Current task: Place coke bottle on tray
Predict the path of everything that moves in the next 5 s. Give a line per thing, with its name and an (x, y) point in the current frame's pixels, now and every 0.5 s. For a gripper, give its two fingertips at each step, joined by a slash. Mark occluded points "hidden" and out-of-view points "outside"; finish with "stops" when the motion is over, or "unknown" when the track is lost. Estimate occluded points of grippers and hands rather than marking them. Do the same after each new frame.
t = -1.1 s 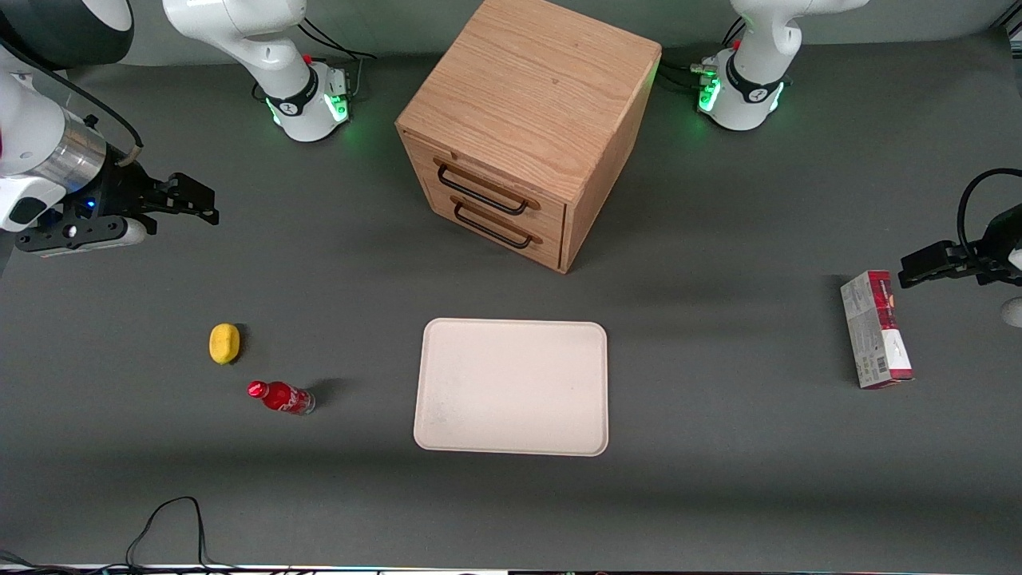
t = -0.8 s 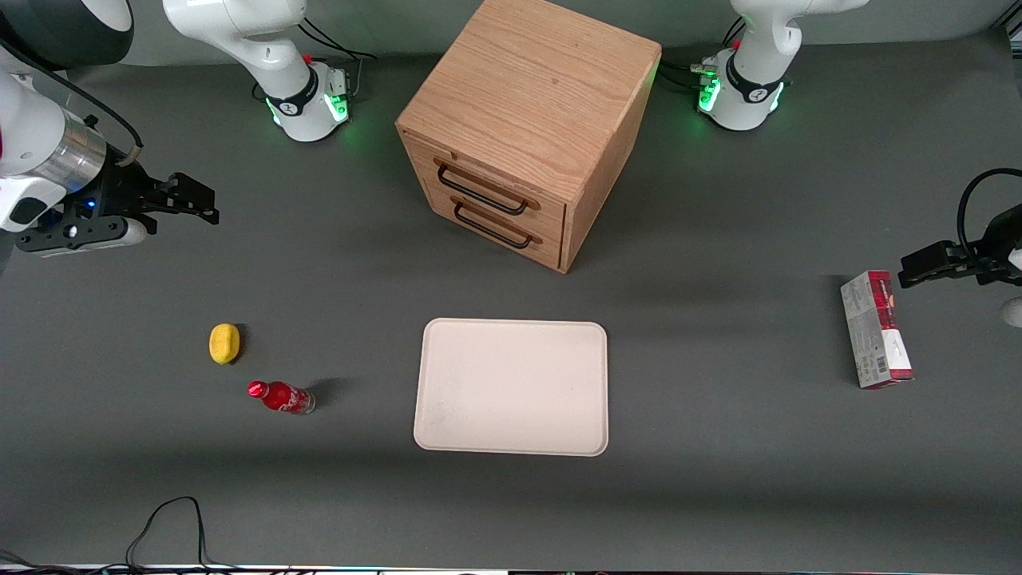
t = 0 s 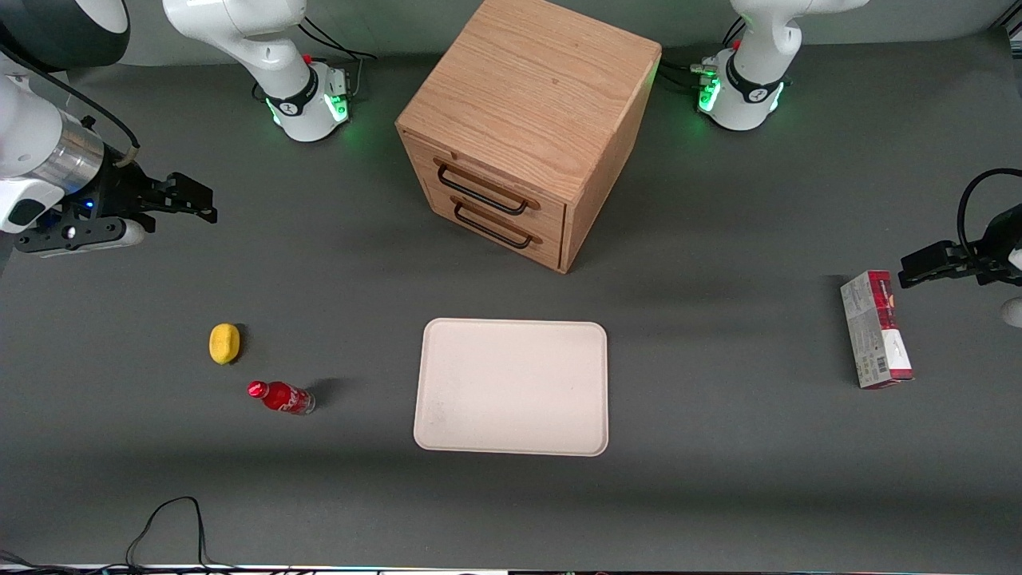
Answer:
red coke bottle: (283, 398) (283, 398) (283, 398) (283, 398) (283, 398) (283, 398) (283, 398) (283, 398) (285, 393) (278, 370) (271, 346)
gripper: (157, 227)/(214, 218) (149, 237)/(207, 229) (166, 331)/(224, 327) (210, 401)/(263, 398) (237, 406)/(286, 400) (242, 397)/(290, 390) (240, 389)/(287, 382) (256, 387)/(276, 384) (257, 387)/(273, 385) (215, 352)/(233, 349) (171, 301)/(191, 297)

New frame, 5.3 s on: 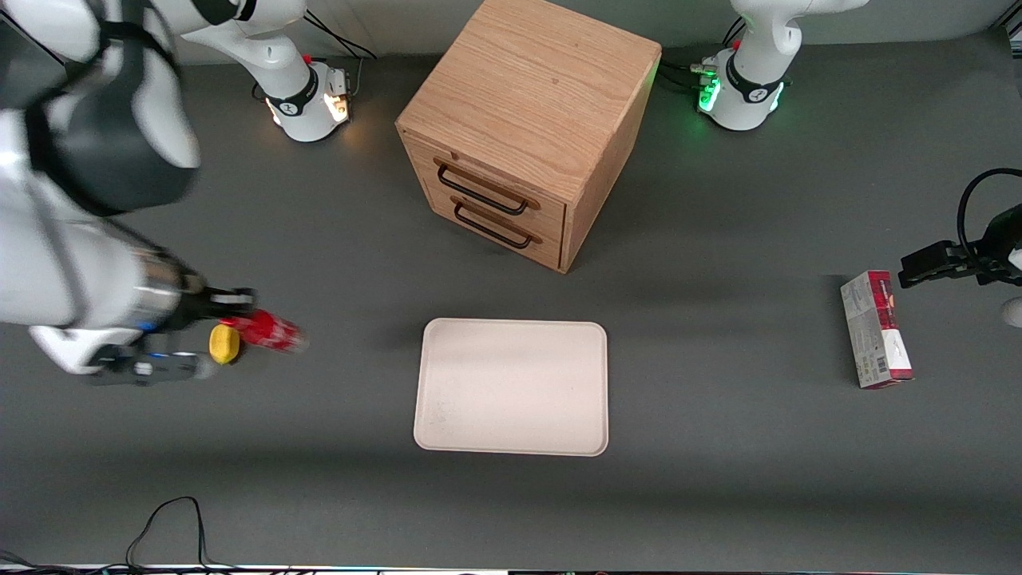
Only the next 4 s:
red coke bottle: (267, 331) (370, 377) (424, 407) stops
gripper: (227, 312)/(247, 310) (390, 351)/(408, 353) (405, 387)/(421, 390) (413, 391)/(429, 394) (413, 390)/(433, 394) (397, 386)/(444, 396) (381, 386)/(430, 392) (243, 327)/(297, 324) (166, 246)/(221, 239)

